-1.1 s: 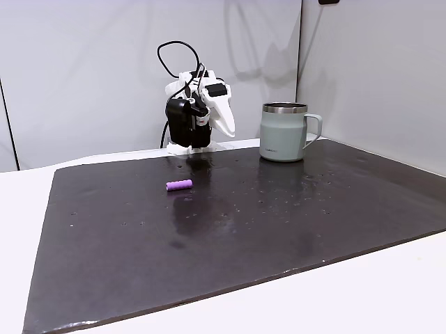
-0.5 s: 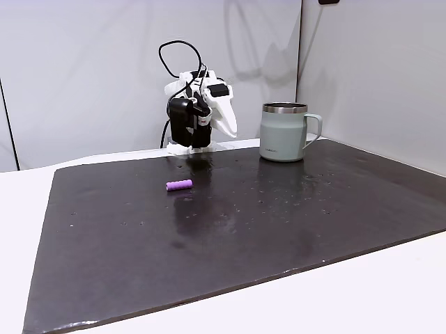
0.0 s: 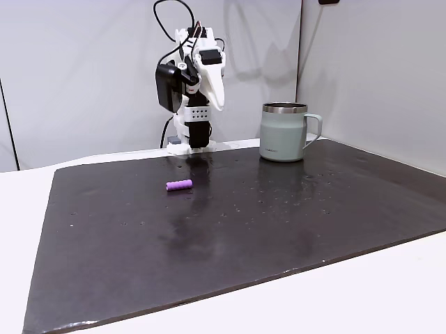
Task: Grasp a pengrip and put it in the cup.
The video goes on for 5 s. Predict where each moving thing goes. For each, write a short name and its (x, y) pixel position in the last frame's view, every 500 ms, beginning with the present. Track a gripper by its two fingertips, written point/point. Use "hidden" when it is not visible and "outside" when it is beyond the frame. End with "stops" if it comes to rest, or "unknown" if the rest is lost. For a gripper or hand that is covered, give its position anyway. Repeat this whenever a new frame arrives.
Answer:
purple pen grip: (179, 185) (179, 185) (179, 185) (179, 185) (179, 185) (179, 185) (179, 184) (189, 148) (202, 102) (223, 67) (271, 73)
white robot gripper: (222, 107)/(220, 110) (209, 118)/(207, 119) (196, 128)/(195, 127) (184, 147)/(181, 142) (175, 175)/(169, 166) (180, 191)/(171, 180) (178, 188)/(174, 182) (188, 149)/(185, 146) (201, 103)/(198, 101) (223, 67)/(220, 66) (274, 72)/(268, 73)

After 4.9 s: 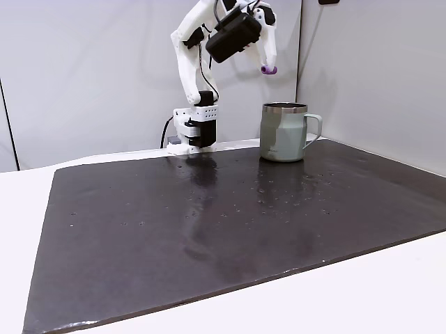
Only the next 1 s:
purple pen grip: (269, 70) (280, 83) hidden
white robot gripper: (272, 70)/(266, 70) (284, 82)/(276, 85) (301, 82)/(277, 88)

